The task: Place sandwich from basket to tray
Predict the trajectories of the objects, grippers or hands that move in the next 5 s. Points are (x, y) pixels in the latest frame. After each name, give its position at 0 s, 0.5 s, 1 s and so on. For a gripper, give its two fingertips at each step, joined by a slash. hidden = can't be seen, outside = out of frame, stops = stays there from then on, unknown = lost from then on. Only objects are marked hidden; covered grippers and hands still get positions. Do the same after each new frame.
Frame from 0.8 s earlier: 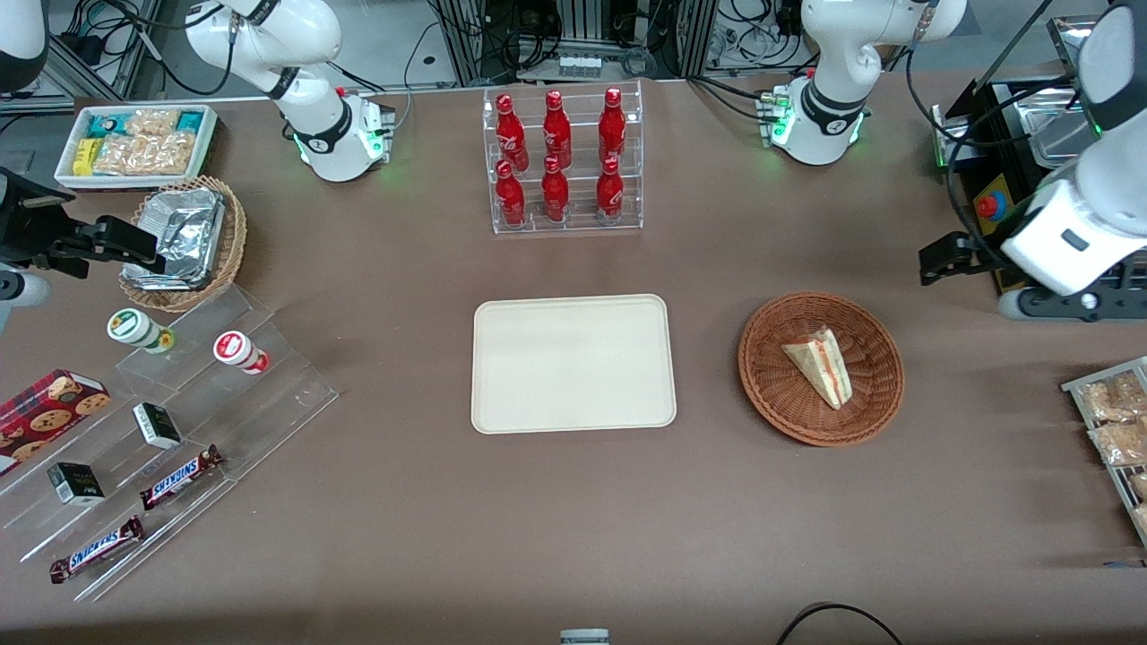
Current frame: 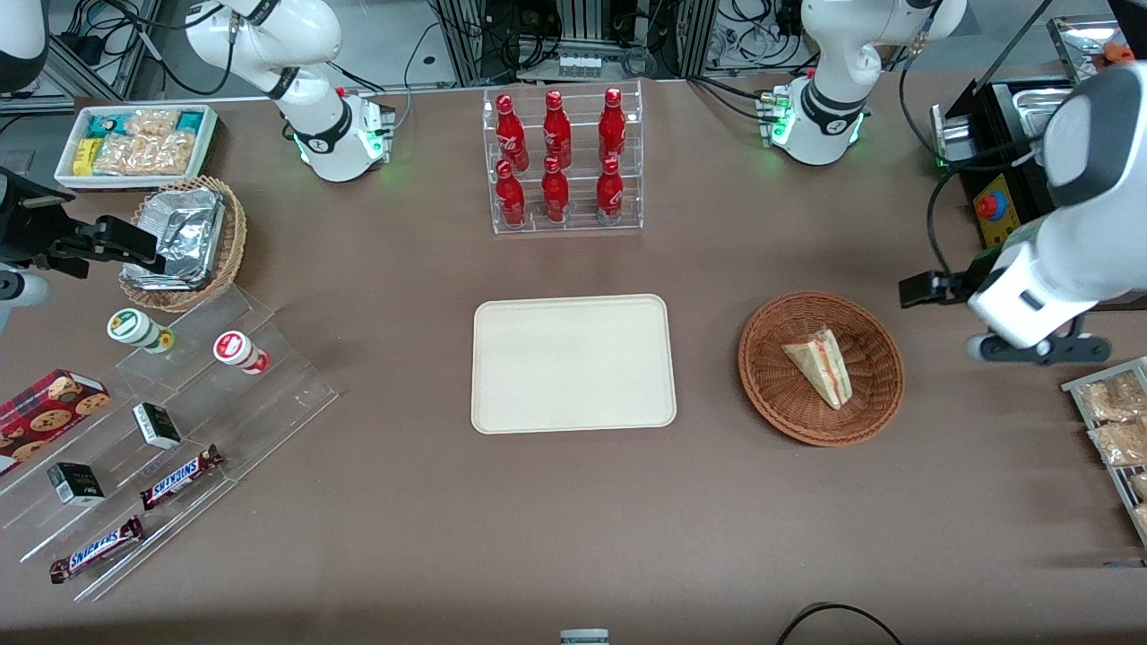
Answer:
triangular sandwich: (821, 367) (821, 367) (821, 367) (821, 367) (821, 367) (821, 367) (826, 370) (787, 373) (729, 375) (651, 367) (597, 366)
gripper: (906, 301)/(974, 301) (858, 339)/(918, 338) (818, 353)/(870, 342) (819, 355)/(860, 330) (813, 358)/(850, 329) (805, 359)/(840, 330) (813, 357)/(827, 343) (811, 354)/(819, 349) (727, 353)/(736, 350) (657, 343)/(667, 342) (594, 333)/(603, 332)

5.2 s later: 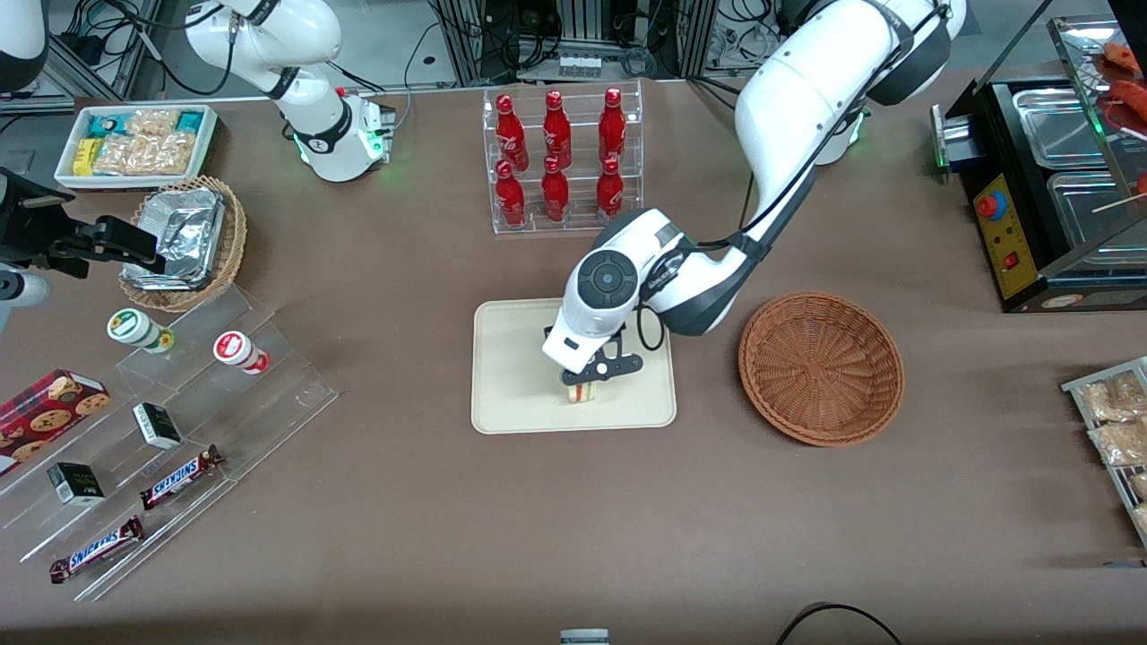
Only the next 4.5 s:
gripper: (576, 341)/(585, 339) (570, 344)/(578, 342) (572, 346)/(581, 345) (546, 357)/(587, 348) (538, 348)/(591, 338) (604, 366)/(659, 350) (725, 355)/(788, 346) (757, 355)/(821, 344) (863, 330)/(933, 327) (948, 274)/(1024, 269)

